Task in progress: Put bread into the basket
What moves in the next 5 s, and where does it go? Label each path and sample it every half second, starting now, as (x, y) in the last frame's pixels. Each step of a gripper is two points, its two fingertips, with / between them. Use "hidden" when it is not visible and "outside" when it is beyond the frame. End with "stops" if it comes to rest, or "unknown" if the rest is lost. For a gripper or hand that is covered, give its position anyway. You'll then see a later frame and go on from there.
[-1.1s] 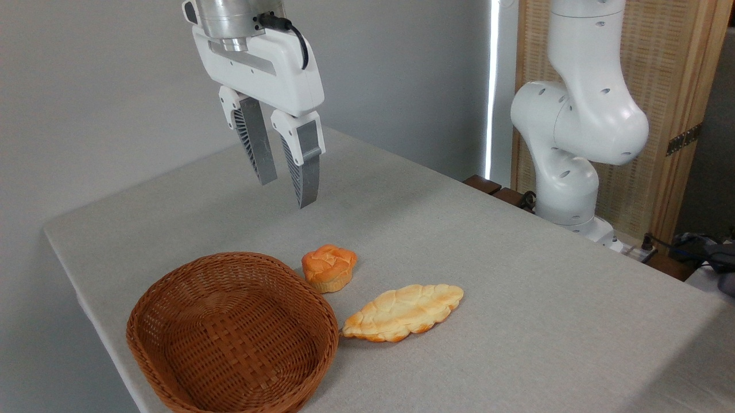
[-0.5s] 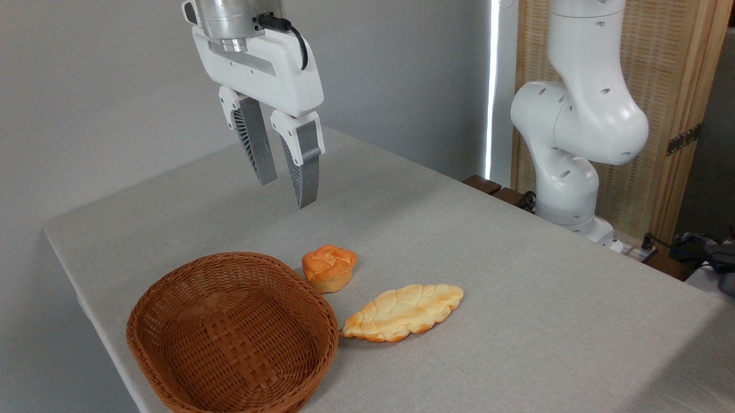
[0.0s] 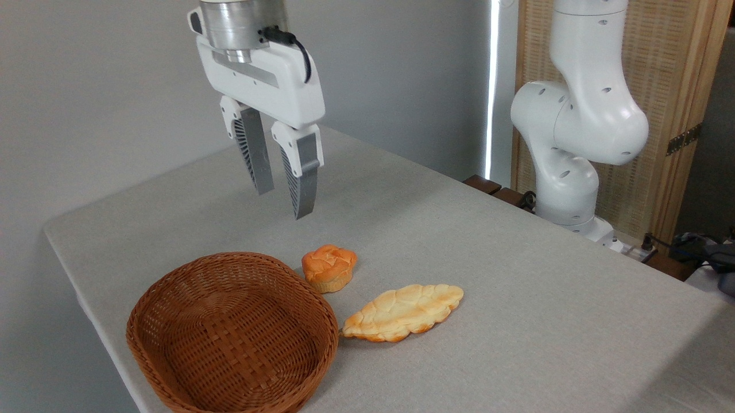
round orange-topped bread bun: (330, 267) (330, 267) (330, 267) (330, 267) (330, 267) (329, 267) (322, 264) (292, 249) (262, 234) (236, 238) (218, 272)
white robot gripper with grey fingers: (265, 192)/(304, 216) (305, 201)/(336, 225) (310, 227)/(338, 252) (314, 239)/(340, 263) (317, 251)/(342, 273) (315, 260)/(339, 281) (312, 258)/(329, 274) (283, 241)/(299, 258) (253, 225)/(269, 242) (228, 228)/(244, 246) (208, 263)/(226, 281)

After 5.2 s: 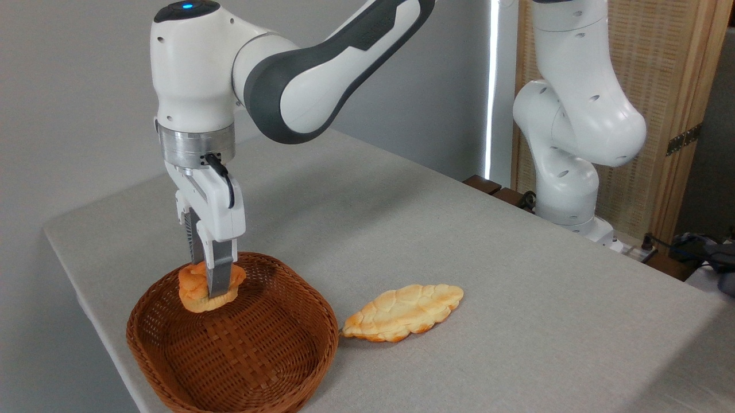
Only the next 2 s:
round orange-topped bread bun: (210, 286) (216, 314) stops
white robot gripper with grey fingers: (200, 276)/(218, 295) (197, 266)/(220, 299) (186, 250)/(214, 282) (260, 184)/(299, 206) (266, 175)/(306, 197)

